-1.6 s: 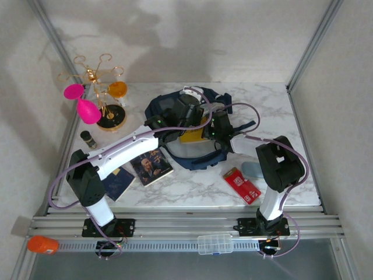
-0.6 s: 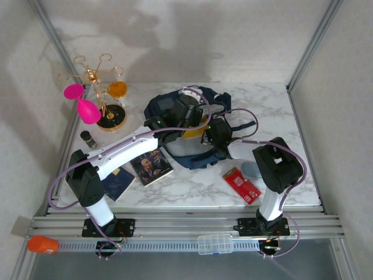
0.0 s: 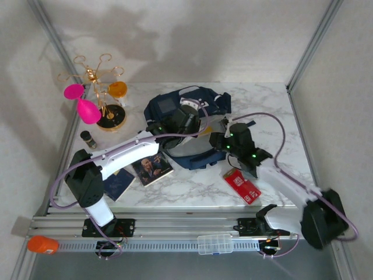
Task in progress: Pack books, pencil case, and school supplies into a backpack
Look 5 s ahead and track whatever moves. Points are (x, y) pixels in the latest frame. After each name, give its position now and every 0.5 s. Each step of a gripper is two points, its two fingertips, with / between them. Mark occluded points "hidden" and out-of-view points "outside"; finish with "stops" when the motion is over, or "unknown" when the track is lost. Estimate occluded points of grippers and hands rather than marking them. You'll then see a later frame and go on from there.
dark book with portrait cover: (148, 162) (148, 161) (148, 161) (148, 160) (150, 159) (150, 159) (149, 159) (149, 159) (149, 158) (149, 155) (153, 143)
left gripper: (197, 124)/(195, 128) (176, 143)/(174, 147) (156, 163)/(153, 167) (150, 169)/(148, 172) (149, 169)/(147, 172) (149, 169)/(146, 172) (148, 169)/(146, 172) (147, 169)/(145, 173) (147, 169)/(145, 173) (147, 165)/(145, 169) (146, 145)/(146, 153)
right gripper: (210, 138)/(211, 142) (189, 149)/(189, 155) (167, 160)/(168, 167) (161, 157)/(162, 164) (157, 160)/(158, 167) (155, 161)/(157, 168) (154, 160)/(156, 166) (152, 158)/(154, 163) (154, 156)/(155, 159) (157, 152)/(158, 156) (162, 141)/(163, 144)

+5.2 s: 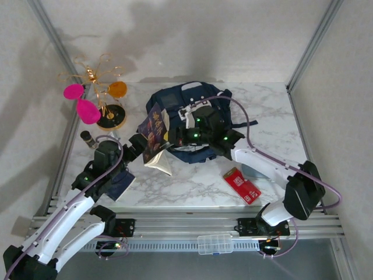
dark book with portrait cover: (154, 138) (166, 128) (167, 125) (166, 125) (170, 123) (182, 120) (185, 116) (186, 115) (205, 111) (238, 107) (245, 116)
left gripper: (146, 137)/(146, 146) (154, 128)/(151, 142) (156, 128)/(152, 145) (155, 131)/(152, 145) (158, 128)/(155, 141) (168, 121)/(164, 134) (171, 117)/(167, 126) (172, 116)/(169, 123) (178, 125)/(175, 133) (186, 142)/(185, 149) (207, 149)/(204, 155)
right gripper: (164, 136)/(165, 139) (174, 125)/(175, 128) (173, 124)/(174, 127) (177, 127)/(178, 131) (182, 132)/(185, 140) (188, 131)/(192, 144) (191, 128)/(195, 139) (193, 129)/(195, 135) (210, 126)/(212, 130) (239, 120)/(241, 123) (244, 126)/(245, 129)

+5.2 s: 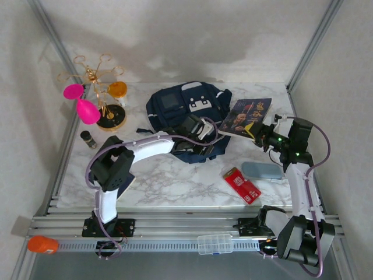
navy backpack: (189, 122) (189, 122) (188, 128) (187, 130) (187, 131) (191, 136) (192, 138) (192, 137) (191, 135) stops
dark book with portrait cover: (246, 118) (243, 126) (214, 146) (193, 134) (194, 128) (197, 135) (198, 137) (199, 135) (197, 130) hidden hidden
left gripper: (212, 148)/(209, 153) (207, 133)/(204, 137) (199, 118)/(197, 121) (195, 115)/(192, 119) (194, 117)/(192, 121) (194, 118)/(191, 122) (194, 119)/(191, 122) (194, 119)/(191, 122) (194, 118)/(191, 122) (191, 136)/(188, 144) (147, 146)/(149, 153)
right gripper: (245, 128)/(246, 131) (242, 135)/(244, 138) (216, 155)/(217, 158) (195, 141)/(197, 144) (203, 135)/(205, 140) (204, 143)/(206, 149) (203, 149)/(205, 154) (201, 152)/(202, 156) (198, 148)/(199, 152) (200, 147)/(201, 152) (176, 153)/(176, 158)

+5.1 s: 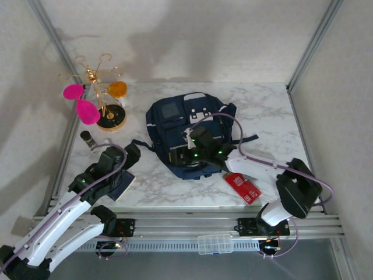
blue book with yellow label: (111, 178) (111, 178) (111, 178) (114, 176) (126, 170) (129, 169) (129, 169) (129, 169) (130, 168) (132, 165) (142, 149)
left gripper: (136, 148)/(139, 153) (106, 159)/(106, 164) (101, 167)/(100, 171) (112, 166)/(111, 169) (127, 156)/(127, 160) (129, 158)/(128, 162) (126, 163)/(125, 167) (126, 164)/(125, 168) (126, 164)/(125, 168) (127, 161)/(126, 165) (128, 145)/(128, 151)
right gripper: (170, 155)/(170, 160) (153, 159)/(154, 163) (147, 159)/(148, 163) (147, 159)/(148, 163) (144, 158)/(145, 163) (139, 160)/(141, 166) (135, 164)/(137, 170) (134, 165)/(136, 171) (134, 164)/(136, 169) (137, 160)/(138, 164) (149, 148)/(150, 151)

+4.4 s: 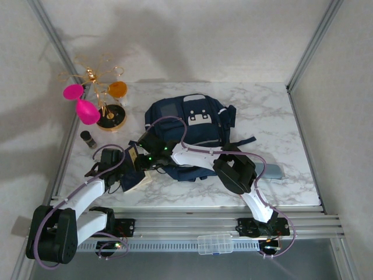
blue book with yellow label: (130, 168) (140, 152) (149, 137) (161, 126) (171, 125) (173, 124) (183, 121) (195, 119) (236, 113) (242, 121) (242, 130)
left gripper: (126, 164)/(125, 168) (128, 148)/(128, 154) (129, 132)/(130, 140) (143, 126)/(140, 139) (170, 134)/(159, 149) (171, 131)/(161, 146) (181, 128)/(173, 140) (187, 135)/(180, 147) (205, 153)/(203, 163) (207, 153)/(204, 159) (207, 139)/(204, 143)
right gripper: (135, 163)/(136, 166) (147, 150)/(148, 153) (159, 138)/(160, 141) (171, 129)/(172, 132) (181, 128)/(182, 131) (186, 129)/(188, 134) (189, 131)/(192, 138) (201, 131)/(202, 134) (236, 124)/(237, 127) (241, 130)/(242, 133) (241, 140)/(243, 143)

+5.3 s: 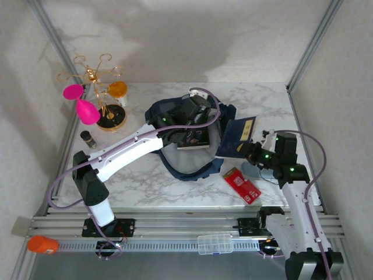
navy backpack: (189, 136) (189, 136) (189, 136) (189, 136) (189, 136) (191, 136) (196, 135) (197, 135) (197, 135) (192, 133) (185, 131)
blue book with yellow label: (237, 138) (195, 148) (196, 136) (198, 135) (196, 131) (197, 129) hidden hidden hidden hidden hidden
light blue pencil case: (262, 171) (262, 171) (262, 171) (262, 171) (262, 171) (264, 171) (273, 174) stops
left gripper: (206, 118)/(204, 122) (207, 118)/(205, 122) (205, 120)/(203, 123) (205, 120)/(203, 123) (206, 122)/(203, 125) (216, 126)/(213, 130) (223, 130)/(218, 139) (180, 142)/(177, 150) (170, 147)/(167, 153) (166, 149)/(164, 153) (162, 150)/(160, 153)
right gripper: (237, 148)/(238, 151) (199, 155)/(200, 158) (202, 136)/(204, 141) (208, 140)/(209, 146) (205, 142)/(206, 146) (226, 135)/(227, 139) (239, 128)/(240, 133) (237, 145)/(238, 150) (232, 156)/(233, 160) (225, 147)/(226, 151) (217, 134)/(218, 138)

